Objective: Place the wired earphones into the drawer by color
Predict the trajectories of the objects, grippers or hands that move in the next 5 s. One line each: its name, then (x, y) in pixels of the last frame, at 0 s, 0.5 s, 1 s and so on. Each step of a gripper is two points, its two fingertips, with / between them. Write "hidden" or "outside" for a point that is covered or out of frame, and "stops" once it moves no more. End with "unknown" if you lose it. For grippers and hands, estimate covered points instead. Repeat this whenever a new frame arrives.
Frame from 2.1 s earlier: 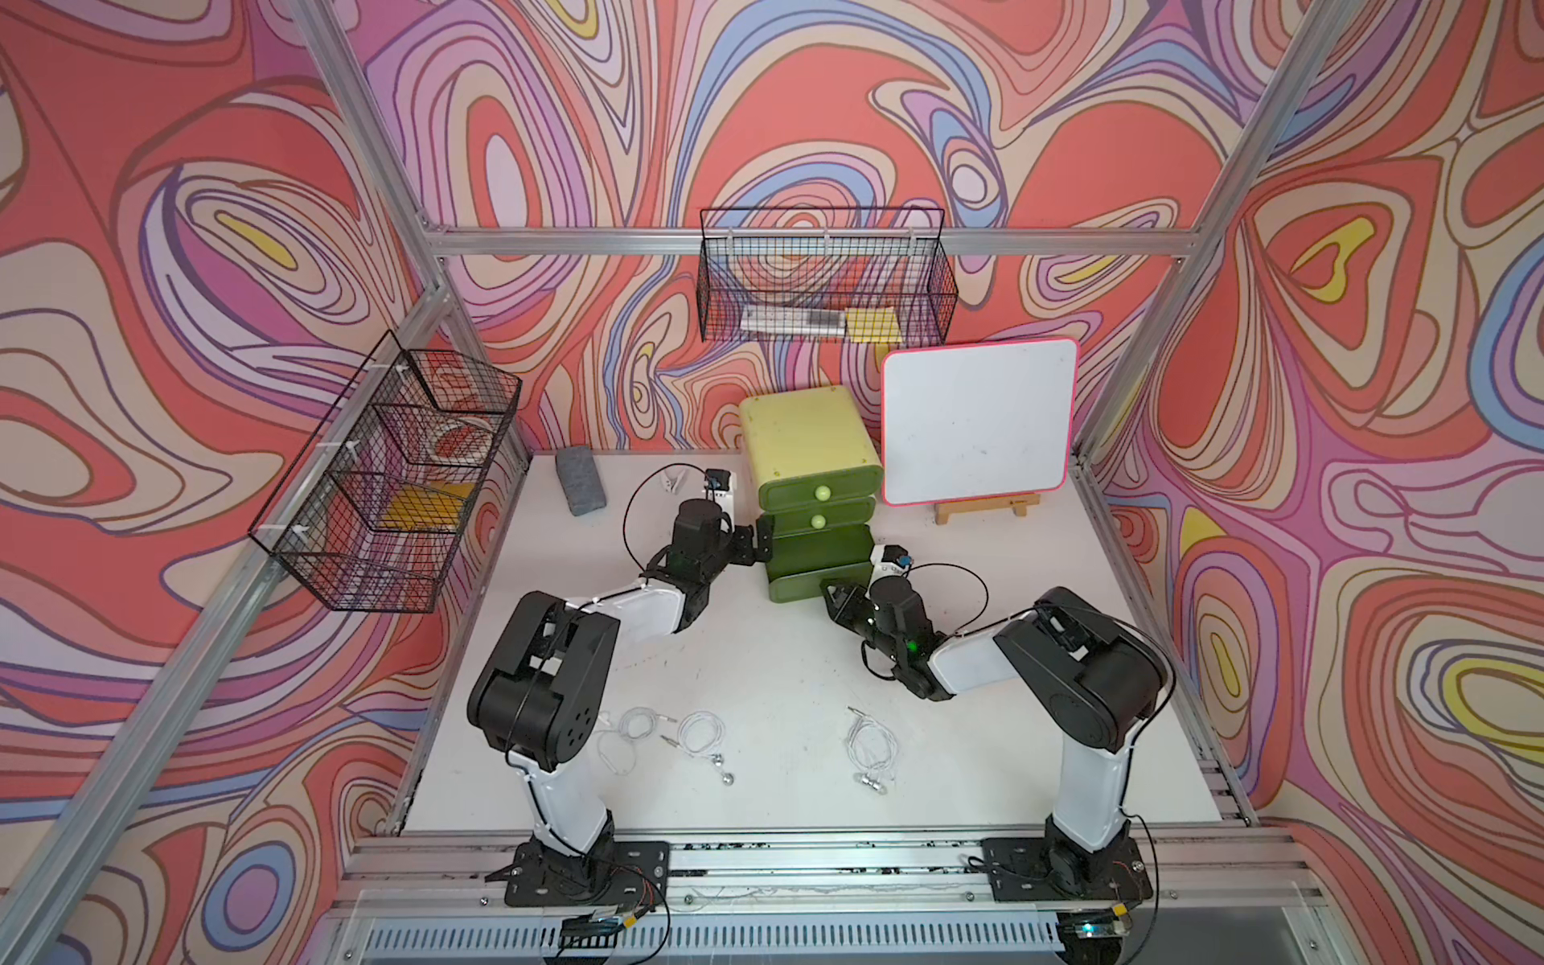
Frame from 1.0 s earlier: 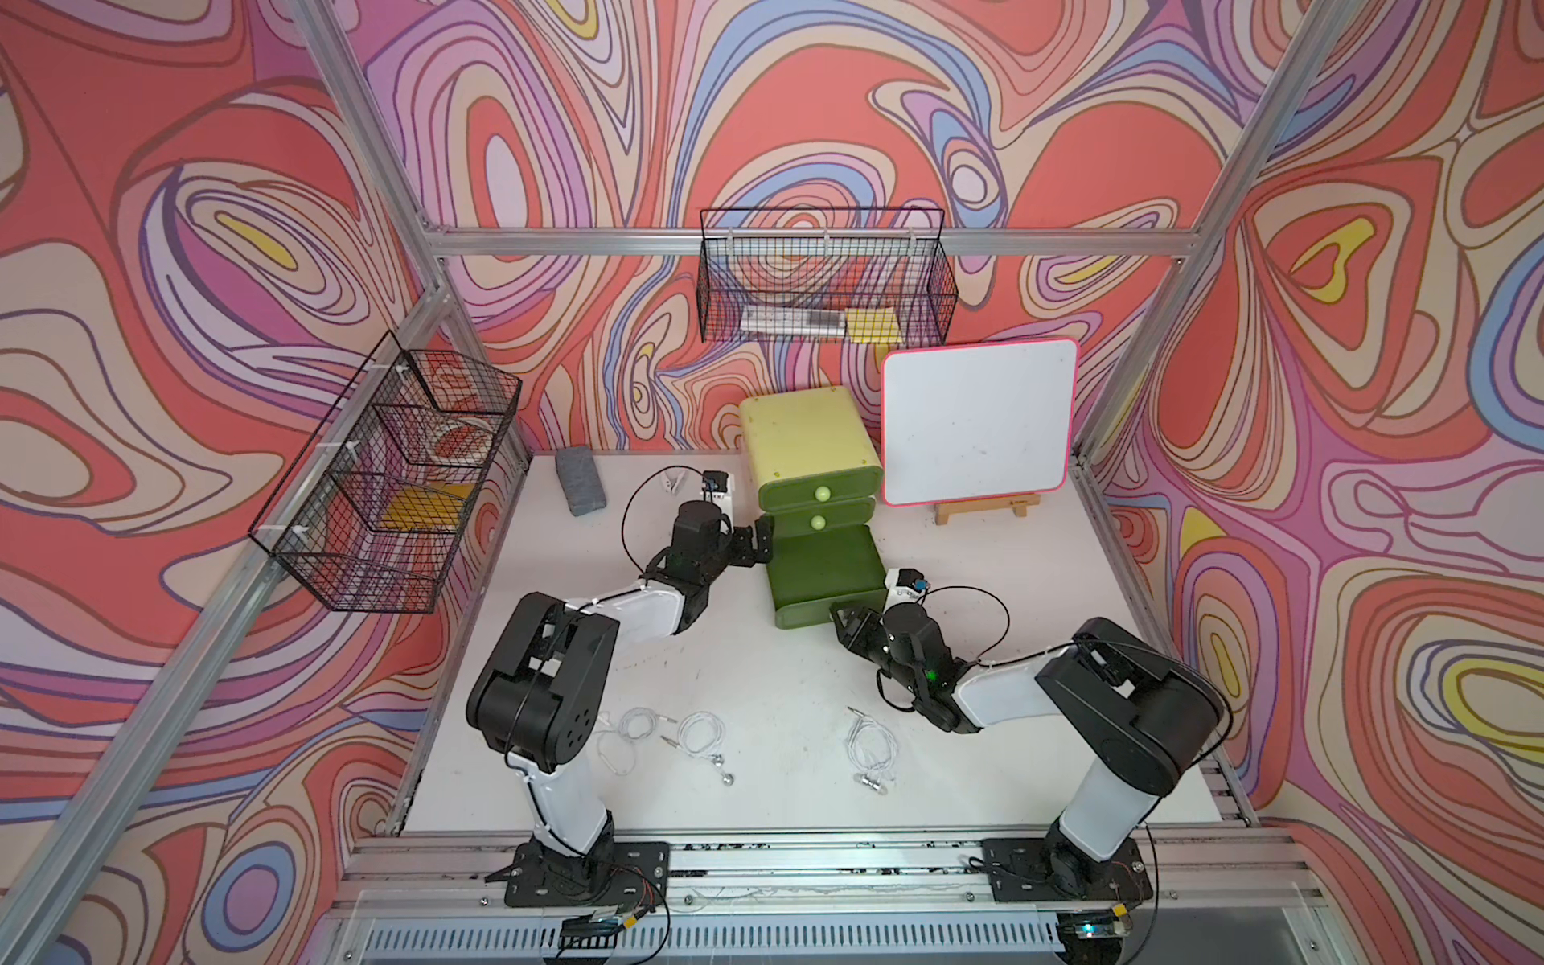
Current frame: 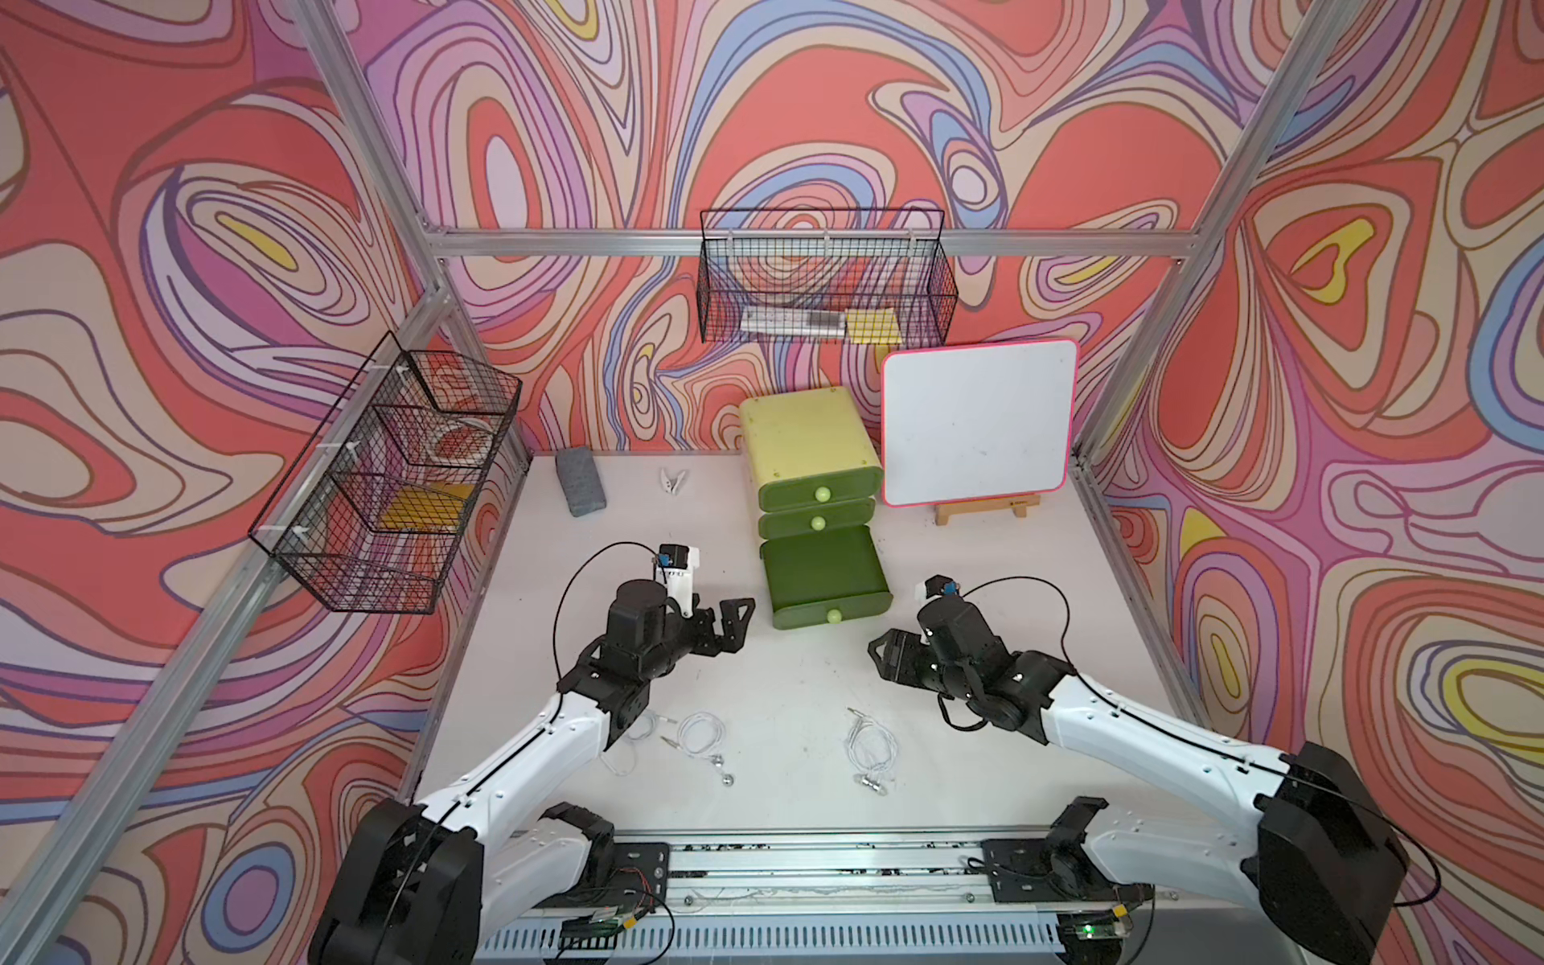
white wired earphones: (871, 748) (871, 748) (871, 748) (871, 748) (871, 748) (871, 748) (871, 748) (872, 746) (868, 712) (861, 651) (855, 583)
robot's left gripper: (703, 599)/(753, 604) (695, 627)/(745, 635) stops
robot's right gripper: (872, 648)/(904, 655) (886, 713)/(920, 715) (874, 735)/(906, 733) (880, 739)/(906, 735) (881, 739)/(899, 736) (883, 739)/(895, 738) (889, 741)/(893, 741) (891, 741)/(893, 741) (887, 706)/(890, 705) (883, 638)/(886, 637) (874, 568)/(877, 568)

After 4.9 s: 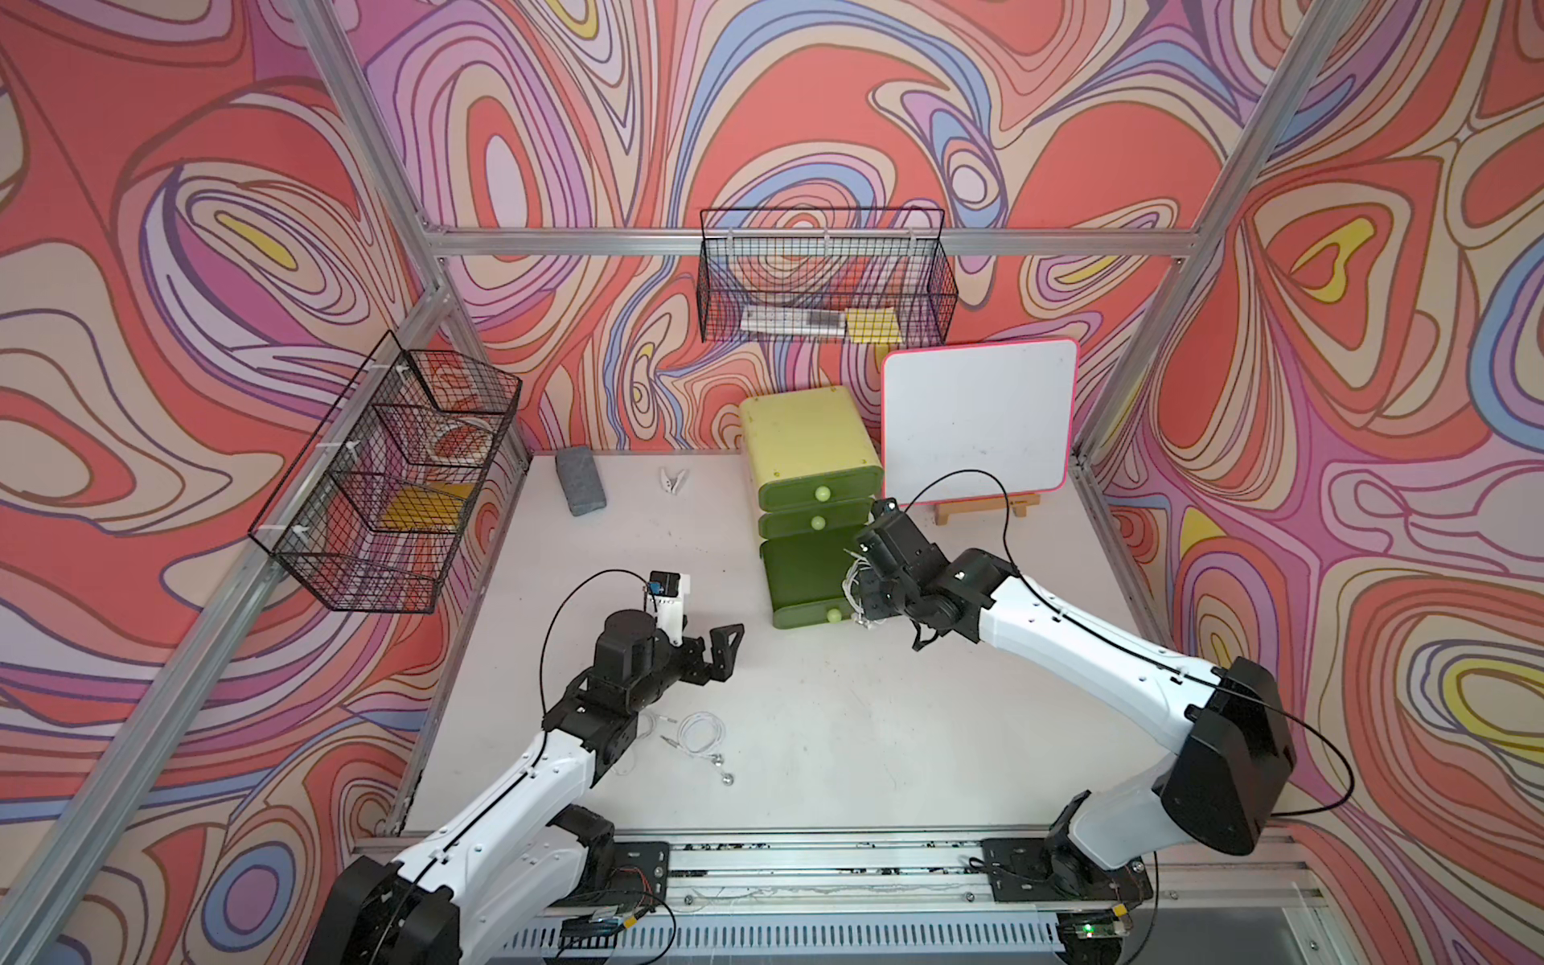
white wired earphones: (861, 591) (832, 552) (818, 557) (818, 567) stops
robot's left gripper: (691, 621)/(742, 629) (689, 619)/(741, 627) (689, 619)/(740, 628) (689, 619)/(740, 628) (689, 619)/(740, 628) (687, 623)/(738, 630) (692, 651)/(749, 647) (688, 699)/(751, 698) (700, 717)/(757, 721) (711, 720)/(759, 724) (711, 729)/(749, 732)
robot's right gripper: (879, 582)/(882, 581) (844, 541)/(847, 541) (828, 547)/(829, 546) (823, 560)/(826, 559) (823, 563)/(828, 561) (826, 563)/(851, 555) (859, 568)/(918, 556) (894, 582)/(955, 575) stops

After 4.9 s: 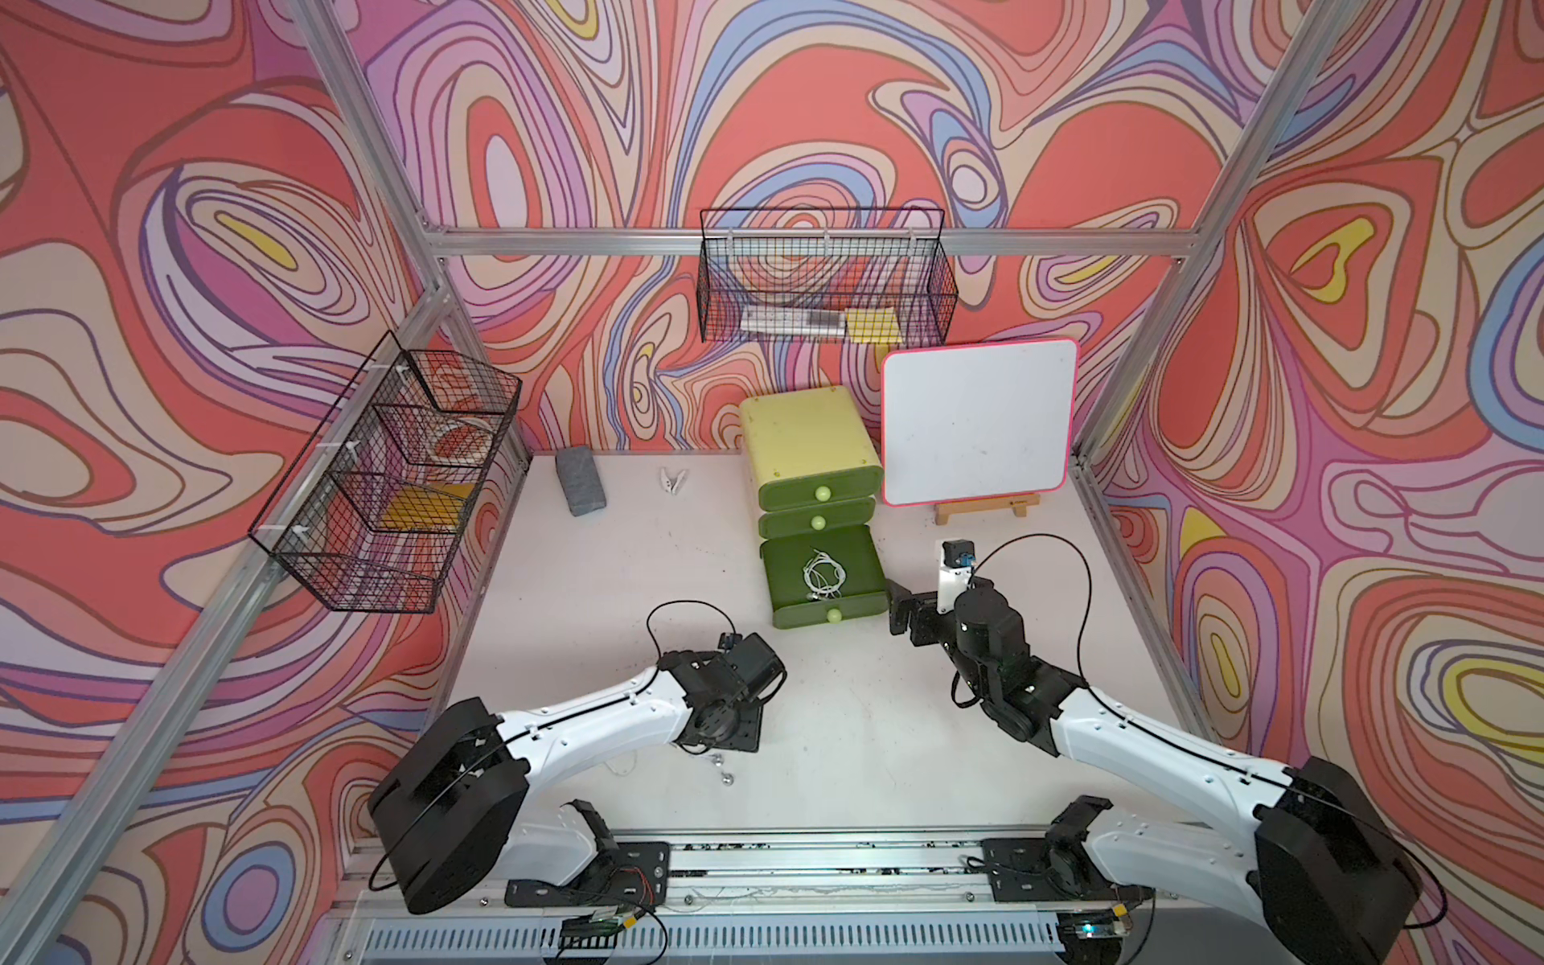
white wired earphones: (702, 738) (702, 738) (710, 742) (714, 745) (721, 726) (729, 702) (762, 661) (818, 595) (828, 574) stops
robot's left gripper: (710, 729)/(750, 732) (716, 734)/(742, 736) (719, 738)/(735, 739) (725, 738)/(730, 738) (727, 737)/(728, 737) (744, 698)/(744, 698) (778, 645)/(779, 645) (839, 570)/(840, 570) (845, 538)/(846, 538) (846, 534)/(846, 534) (841, 554)/(841, 554)
robot's right gripper: (889, 583)/(949, 574) (889, 583)/(949, 574) (889, 583)/(949, 574) (889, 583)/(949, 574) (890, 582)/(950, 574) (895, 580)/(956, 573) (902, 580)/(964, 575) (913, 576)/(977, 574) stops

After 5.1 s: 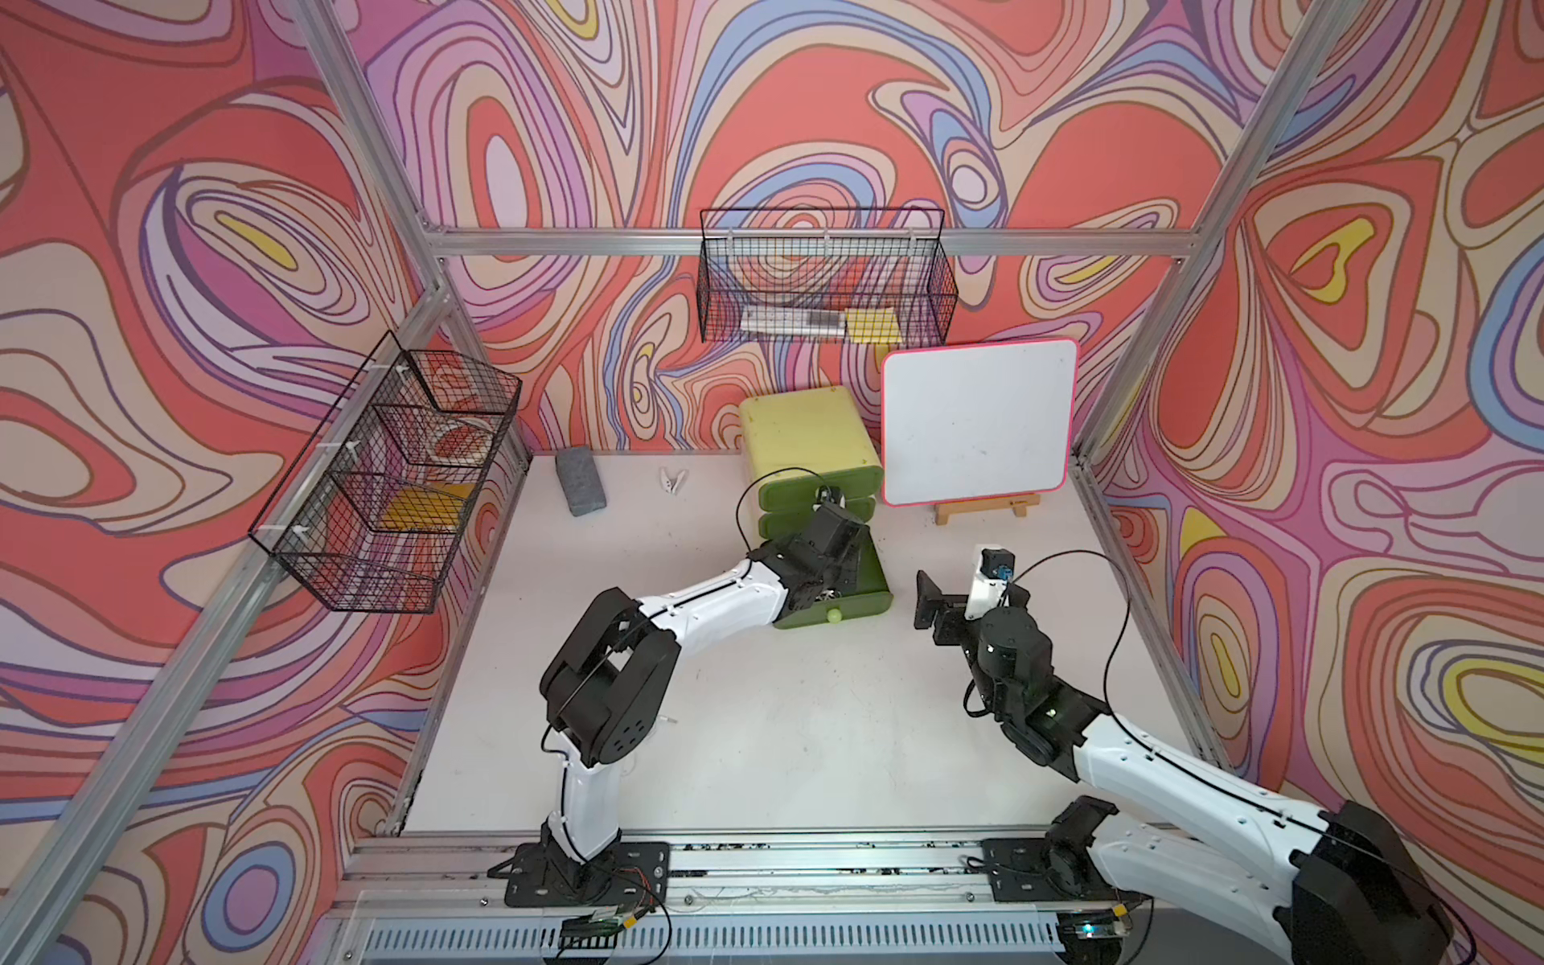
robot's left gripper: (839, 557)/(840, 557) (829, 565)/(847, 567) (772, 567)/(824, 570) (694, 622)/(759, 623) (648, 692)/(714, 686) (648, 719)/(709, 707) (651, 725)/(710, 711) (655, 729)/(713, 716) (670, 728)/(717, 718) (688, 728)/(724, 723) (677, 731)/(711, 729)
robot's right gripper: (922, 574)/(987, 574) (922, 574)/(986, 574) (914, 579)/(976, 575) (874, 594)/(930, 579) (853, 603)/(902, 585) stops

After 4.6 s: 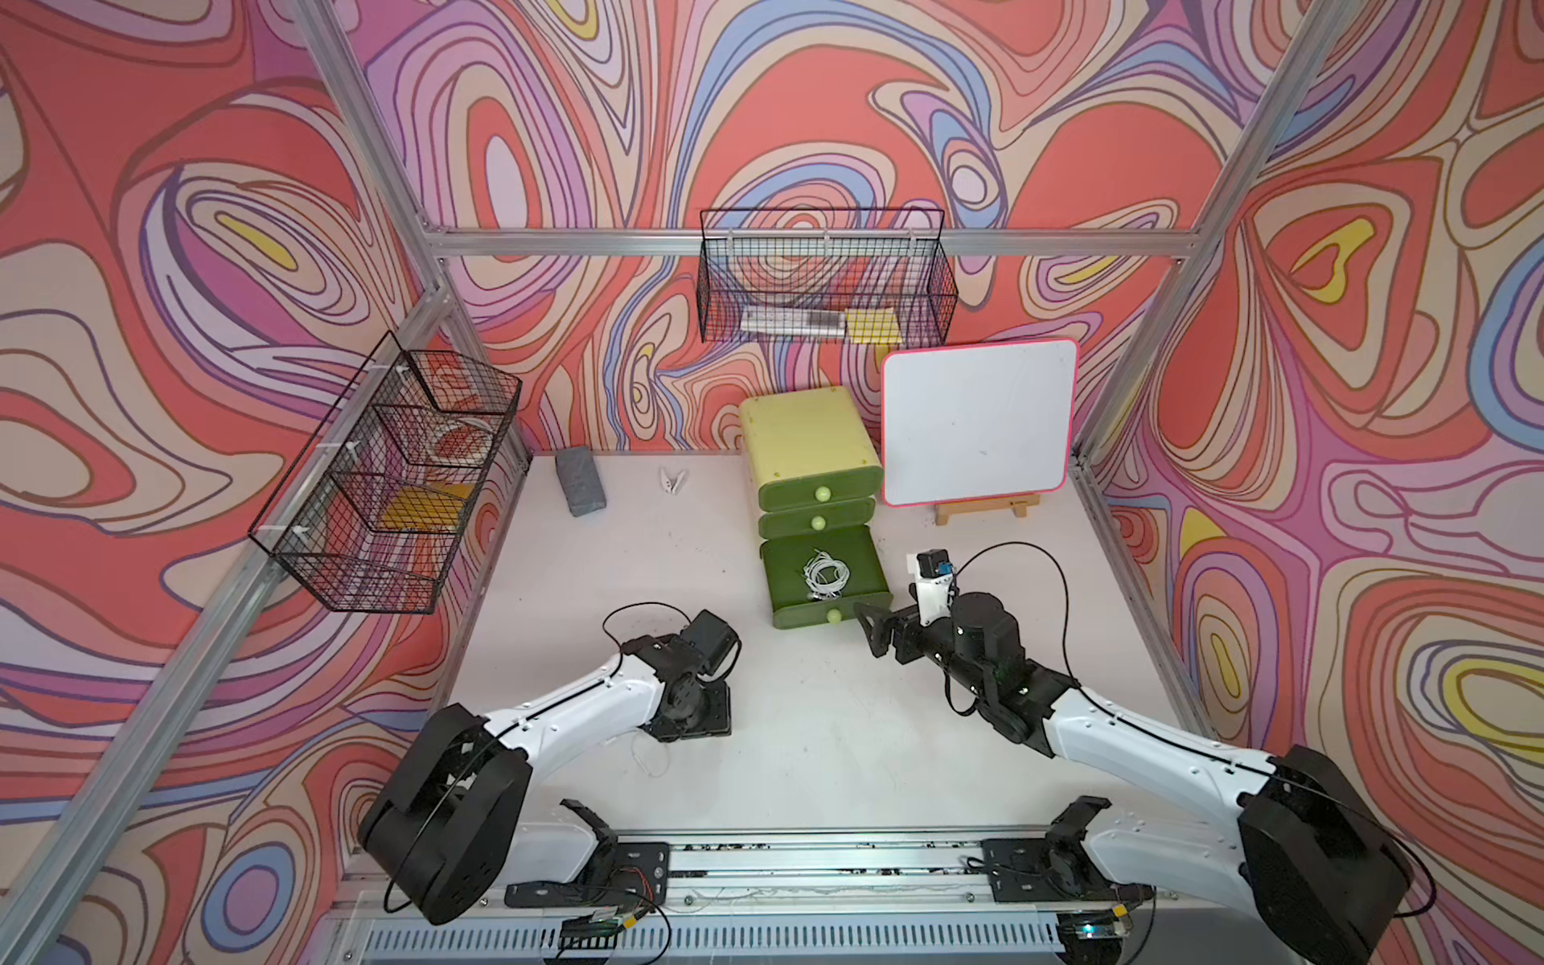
white wired earphones: (630, 736) (633, 737) (637, 738) (642, 737) (647, 737) (651, 736) (678, 696) (714, 641) (778, 591) (825, 569) (823, 575)
robot's left gripper: (687, 728)/(723, 724) (677, 731)/(711, 730) (682, 737)/(708, 737) (689, 736)/(700, 736) (695, 735)/(696, 735) (694, 721)/(695, 721) (697, 683)/(698, 683) (732, 625)/(733, 625) (805, 556)/(805, 556) (836, 545)/(837, 545) (838, 560)/(839, 560)
robot's right gripper: (858, 606)/(909, 588) (858, 606)/(909, 588) (858, 606)/(909, 588) (858, 606)/(909, 588) (858, 606)/(909, 588) (859, 604)/(911, 587) (868, 601)/(921, 585) (887, 594)/(944, 585) (897, 588)/(956, 582) (906, 587)/(966, 584) (909, 586)/(970, 584)

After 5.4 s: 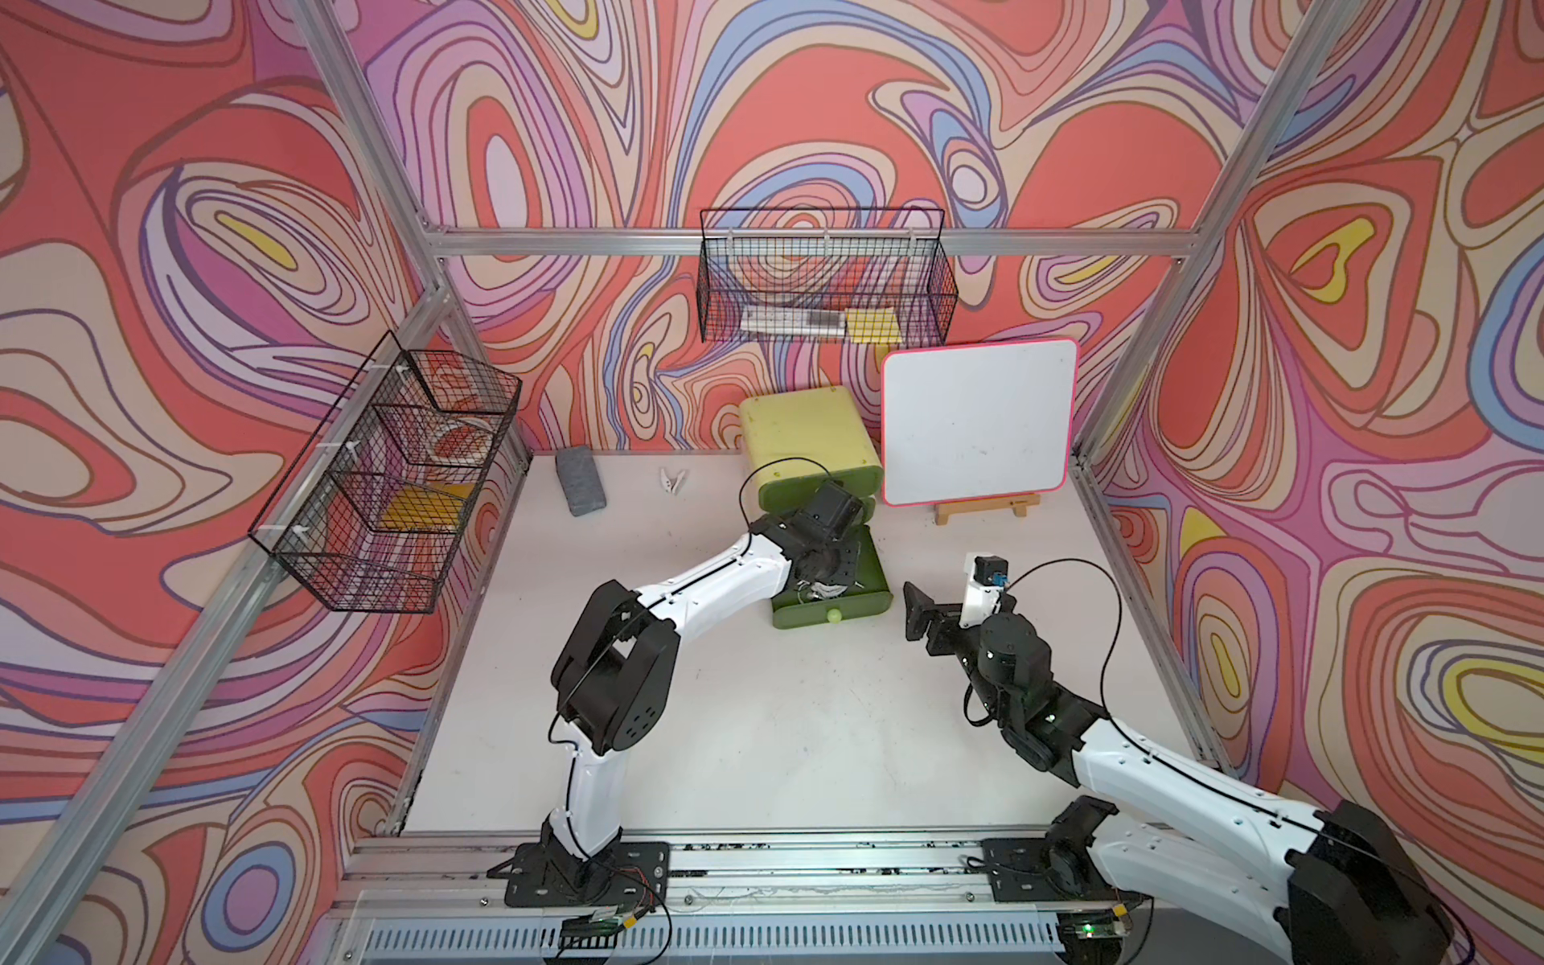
robot's left gripper: (829, 561)/(850, 564) (765, 568)/(824, 578) (716, 616)/(774, 631) (708, 609)/(767, 625) stops
robot's right gripper: (909, 586)/(969, 583) (881, 596)/(937, 589) (856, 602)/(909, 602) (818, 619)/(860, 618) (815, 612)/(845, 612) (822, 619)/(846, 617) (828, 614)/(843, 613) (827, 607)/(842, 606) (821, 594)/(838, 592) (819, 583)/(837, 582) (814, 574)/(833, 573)

